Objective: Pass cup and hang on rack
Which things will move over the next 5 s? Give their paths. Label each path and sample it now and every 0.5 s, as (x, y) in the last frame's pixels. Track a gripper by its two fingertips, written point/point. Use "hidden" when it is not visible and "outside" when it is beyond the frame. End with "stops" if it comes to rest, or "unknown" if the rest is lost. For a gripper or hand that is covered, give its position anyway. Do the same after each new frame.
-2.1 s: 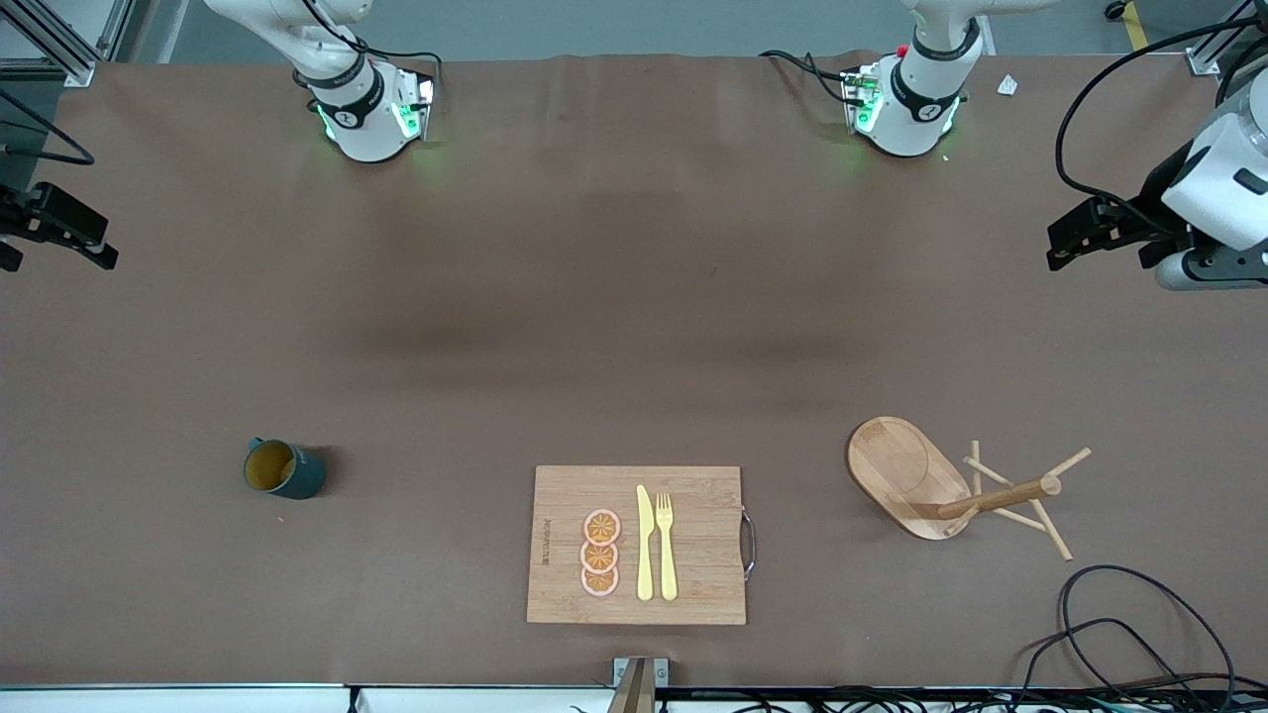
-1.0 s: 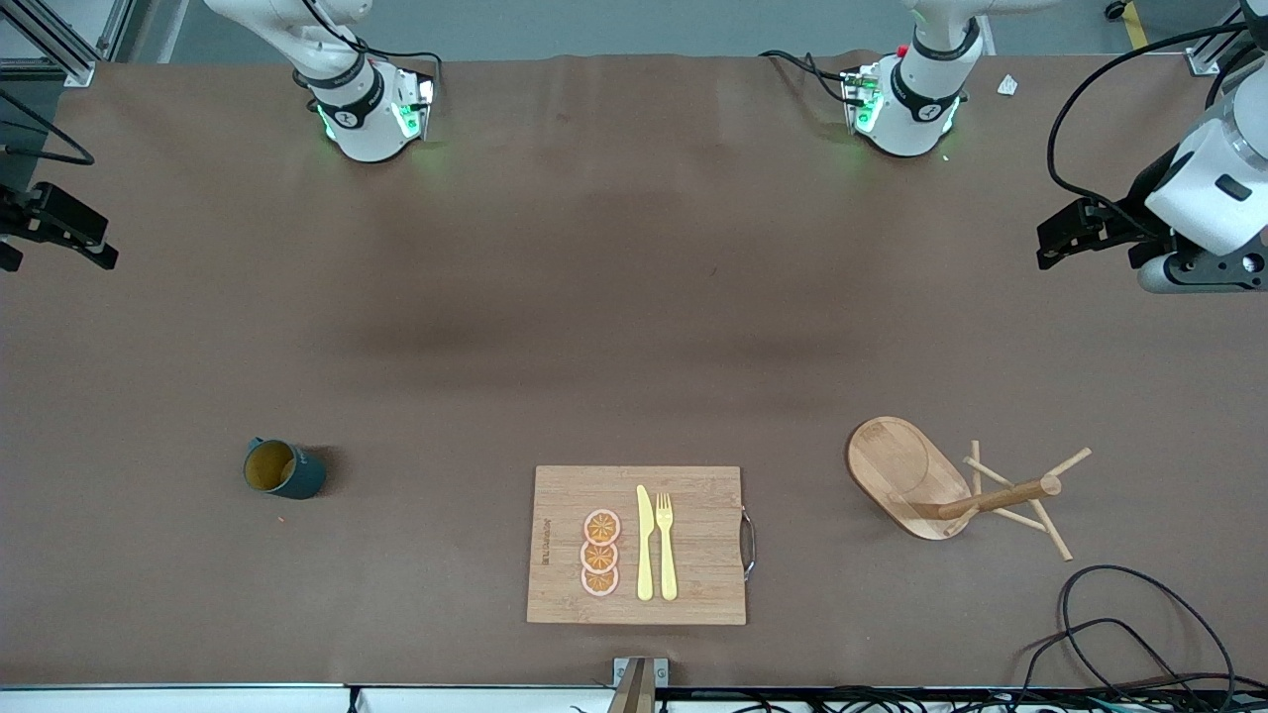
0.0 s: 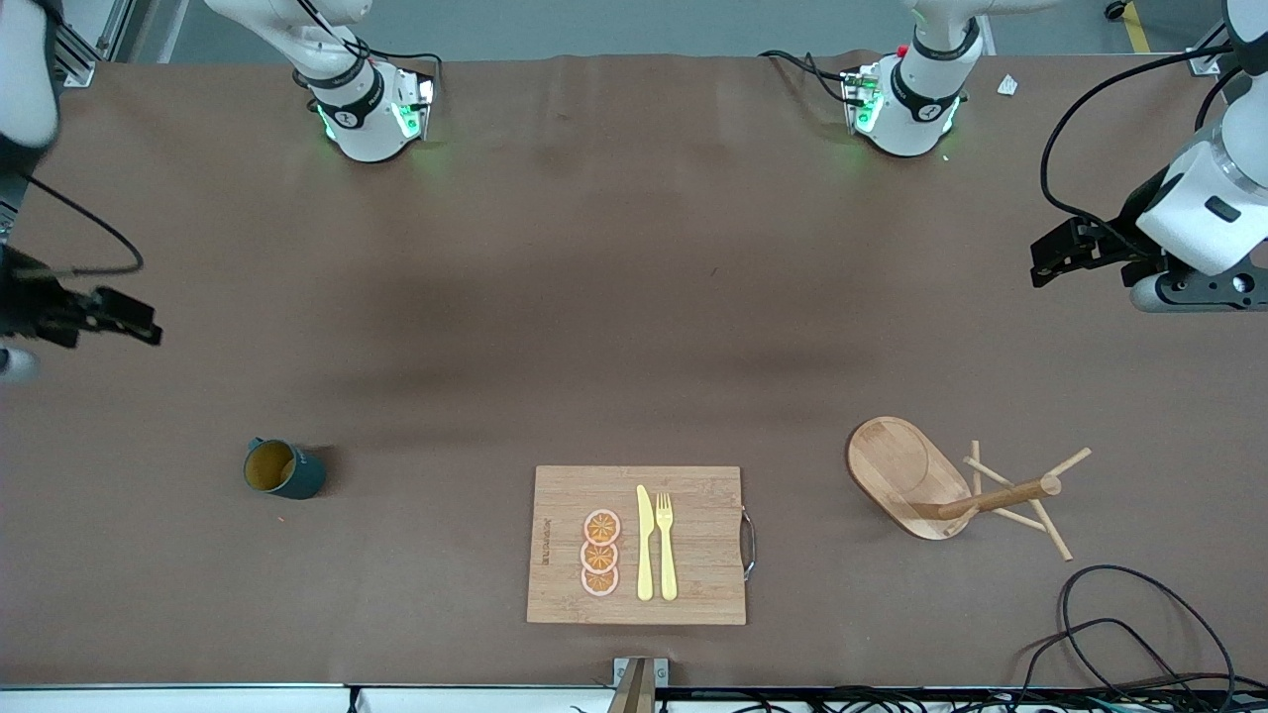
dark teal cup: (283, 469) (283, 469) (283, 469) (283, 469) (283, 469) (334, 449) (398, 423) (494, 390) (653, 344) (720, 350) (730, 356)
robot's left gripper: (1037, 280)/(1120, 280) (1025, 285)/(1108, 286) (995, 303)/(1076, 307) (980, 302)/(1061, 308) (985, 304)/(1066, 309) (988, 304)/(1069, 309) (987, 304)/(1068, 309) (988, 304)/(1070, 309) (994, 308)/(1077, 311) (971, 316)/(1052, 318) (955, 325)/(1034, 321)
robot's right gripper: (78, 341)/(155, 338) (175, 430)/(239, 427) (242, 464)/(300, 463) (272, 461)/(323, 462) (296, 462)/(309, 462) (308, 467)/(311, 467) (368, 437)/(371, 437) (504, 369)/(507, 369) (681, 319)/(684, 319) (735, 341)/(738, 340) (738, 342)/(743, 341)

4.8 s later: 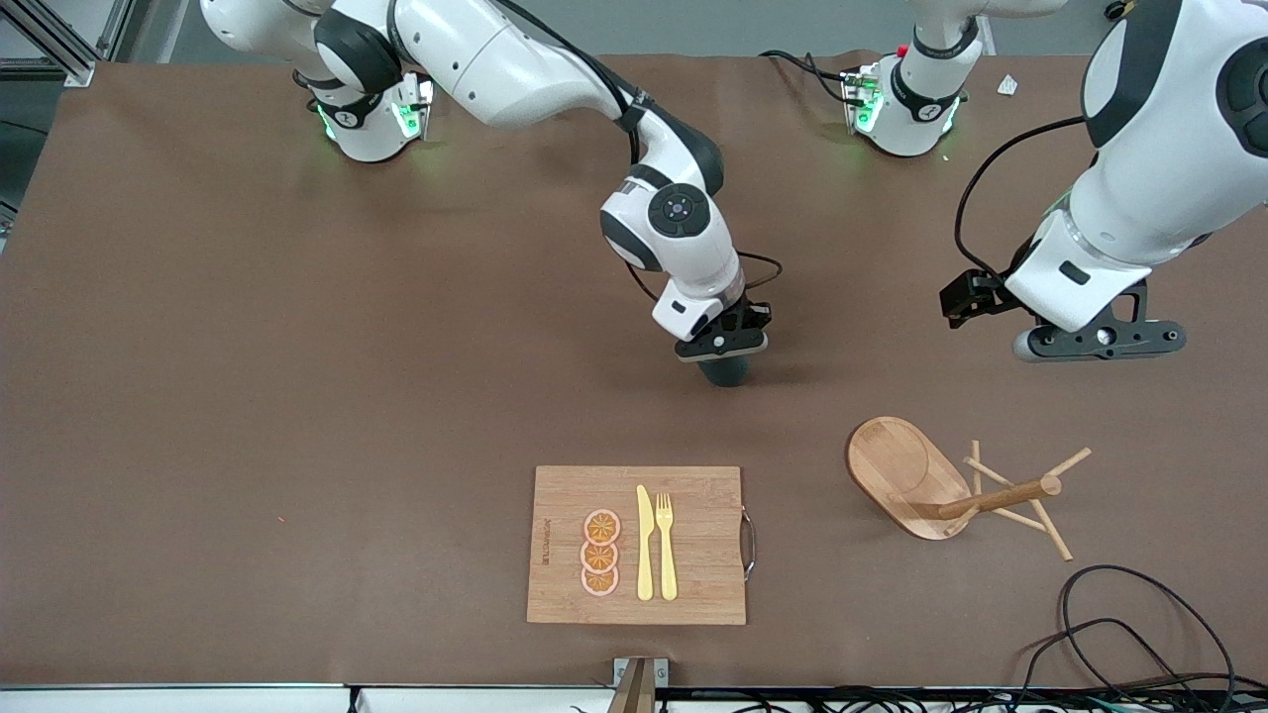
robot's left gripper: (954, 321)/(1034, 318) (963, 327)/(1043, 322) (960, 331)/(1039, 322) (839, 332)/(908, 309) (745, 323)/(799, 287) (707, 310)/(749, 269) (692, 314)/(728, 277) (696, 334)/(728, 305) (690, 343)/(715, 319) (700, 349)/(717, 331) (702, 355)/(710, 347)
robot's right gripper: (738, 343)/(740, 342) (719, 348)/(743, 345) (644, 375)/(706, 374) (396, 478)/(465, 466) (216, 465)/(291, 463) (26, 360)/(113, 361) (32, 299)/(117, 299) (41, 295)/(126, 294) (45, 285)/(129, 285) stops

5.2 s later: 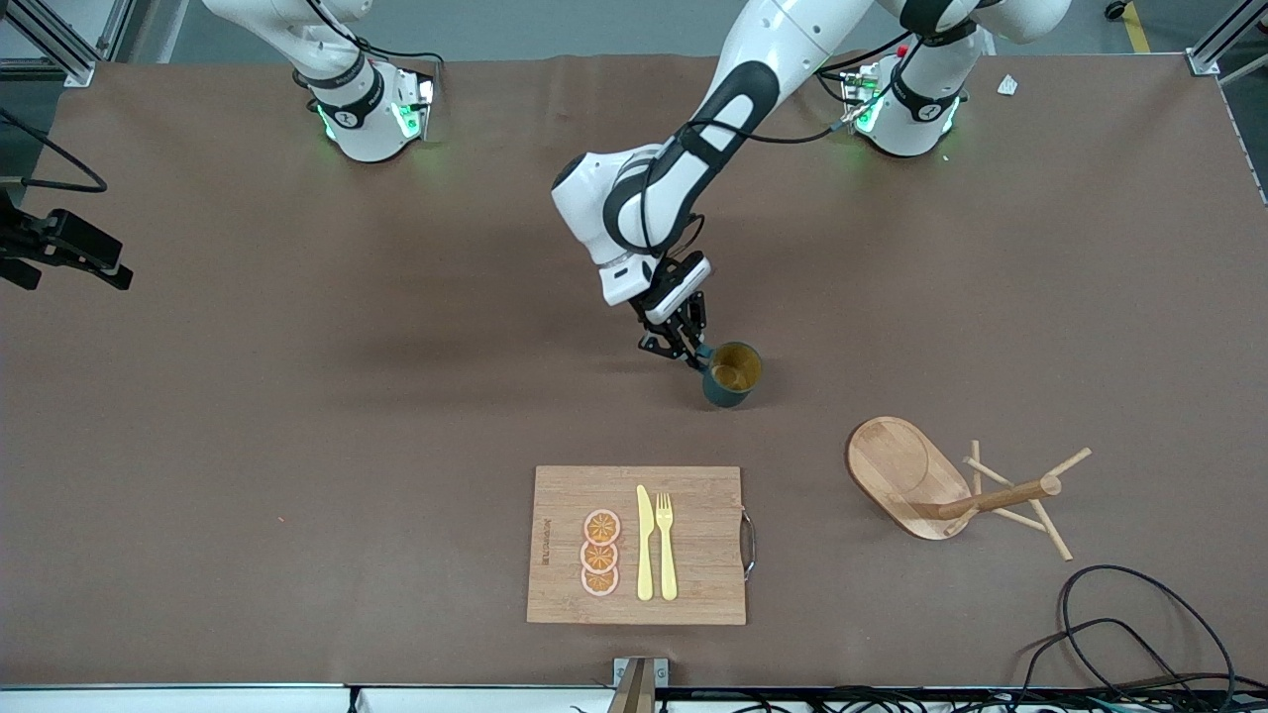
dark teal cup: (731, 374) (735, 399) (785, 411) (850, 426) (897, 446) (912, 459) (916, 463) (923, 466) (929, 460) (939, 464) (956, 468)
robot's left gripper: (694, 365)/(702, 357) (692, 387)/(699, 377) (743, 400)/(747, 387) (833, 414)/(835, 398) (907, 435)/(906, 419) (919, 453)/(916, 436) (943, 451)/(942, 436) (942, 452)/(942, 439) (943, 450)/(943, 436) (957, 455)/(956, 441) (976, 463)/(974, 448)

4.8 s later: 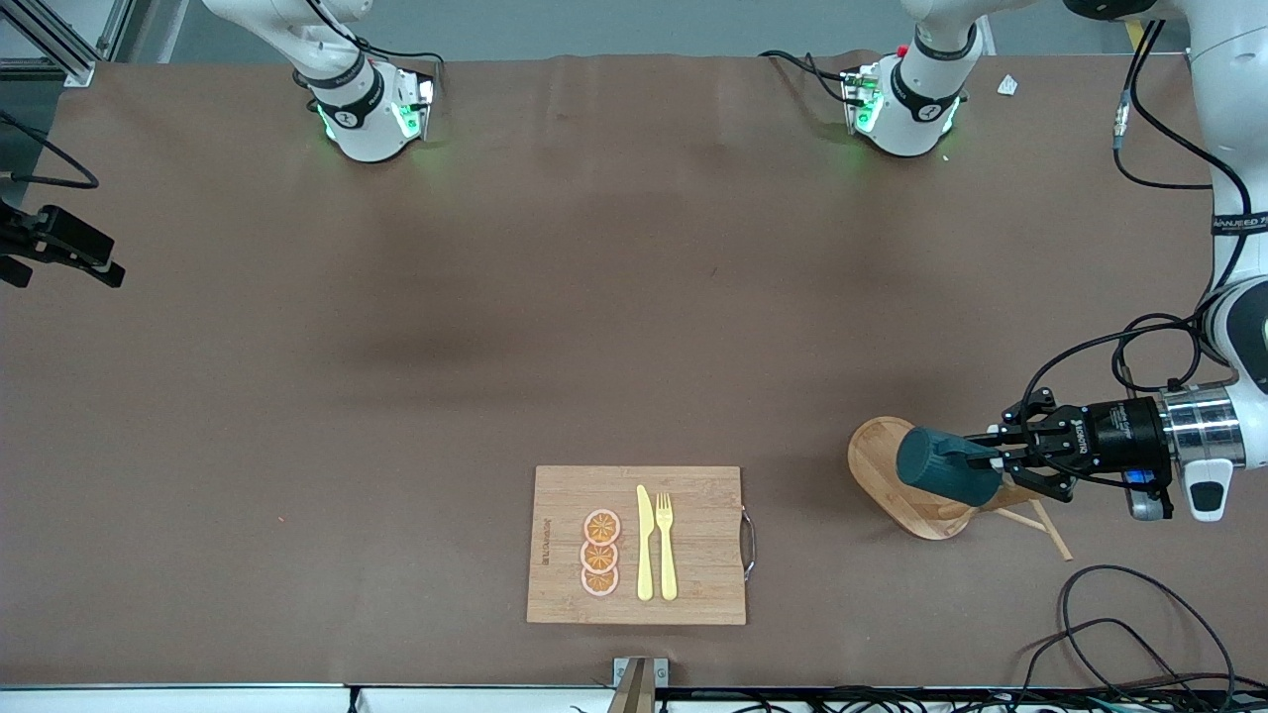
robot's left gripper: (968, 460)/(967, 446) (983, 464)/(981, 449) (989, 465)/(986, 451) (988, 475)/(983, 444) (1001, 478)/(995, 414) (955, 423)/(997, 380) (989, 348)/(1068, 332) (1049, 276)/(1141, 270) (1053, 234)/(1141, 228) (1052, 225)/(1139, 222) (1047, 223)/(1134, 222)

